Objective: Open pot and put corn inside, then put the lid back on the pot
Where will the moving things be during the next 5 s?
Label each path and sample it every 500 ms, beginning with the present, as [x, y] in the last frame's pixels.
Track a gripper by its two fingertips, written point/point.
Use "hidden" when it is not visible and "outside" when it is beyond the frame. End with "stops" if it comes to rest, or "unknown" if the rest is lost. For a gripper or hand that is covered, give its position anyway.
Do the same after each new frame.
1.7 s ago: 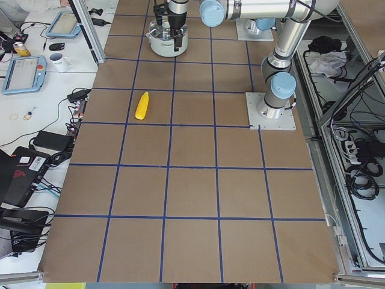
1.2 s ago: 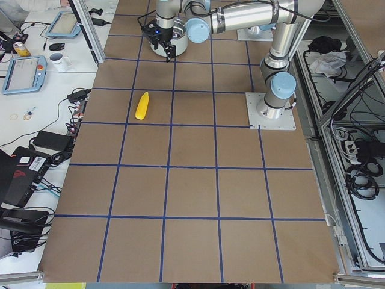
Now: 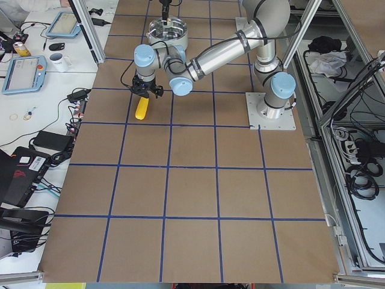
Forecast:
yellow corn cob: [142, 106] [142, 106] [142, 106] [142, 106] [142, 106] [142, 106] [141, 100] [145, 72] [150, 47] [158, 37] [165, 26]
robot's left gripper: [157, 97]/[141, 91] [155, 106]/[139, 101] [155, 110]/[139, 107] [152, 110]/[136, 108] [148, 112]/[132, 109] [146, 113]/[136, 111] [145, 106]/[137, 105] [145, 75]/[139, 74] [152, 47]/[146, 45] [161, 29]/[156, 26] [169, 27]/[163, 24]
robot's right gripper: [166, 25]/[167, 19] [165, 25]/[166, 20] [163, 20]/[164, 16] [164, 5]/[165, 0] outside outside stops

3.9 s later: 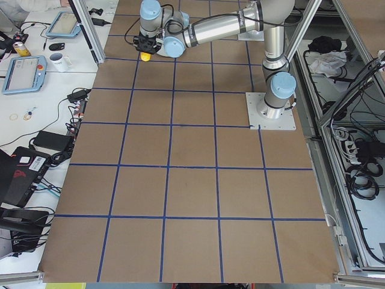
yellow corn cob: [148, 49] [156, 39] [163, 29] [168, 28] [170, 34] stops
robot's left gripper: [150, 54]/[143, 52] [159, 32]/[153, 29] [167, 26]/[162, 24] [171, 30]/[166, 28] [173, 31]/[164, 28] [175, 26]/[162, 19] [174, 22]/[163, 11] [167, 33]/[159, 19] [164, 45]/[159, 31] [170, 46]/[165, 34] [169, 51]/[167, 40]
robot's right gripper: outside outside outside outside outside outside outside outside outside [162, 9]/[163, 5] [165, 19]/[166, 14]

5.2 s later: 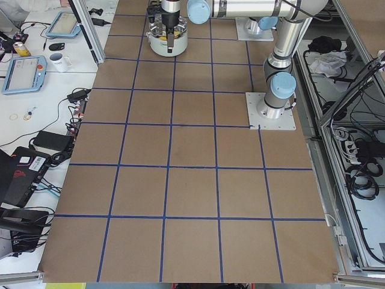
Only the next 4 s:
robot's left gripper: [170, 53]/[168, 42] [169, 55]/[168, 44] [169, 55]/[168, 44] [170, 54]/[169, 43] [169, 54]/[169, 43] [169, 54]/[169, 43] [171, 49]/[170, 37] stops
robot's right gripper: [166, 22]/[166, 17] [166, 23]/[166, 19] [166, 24]/[166, 19] [166, 24]/[166, 20] [165, 23]/[165, 17] [165, 7]/outside outside outside outside

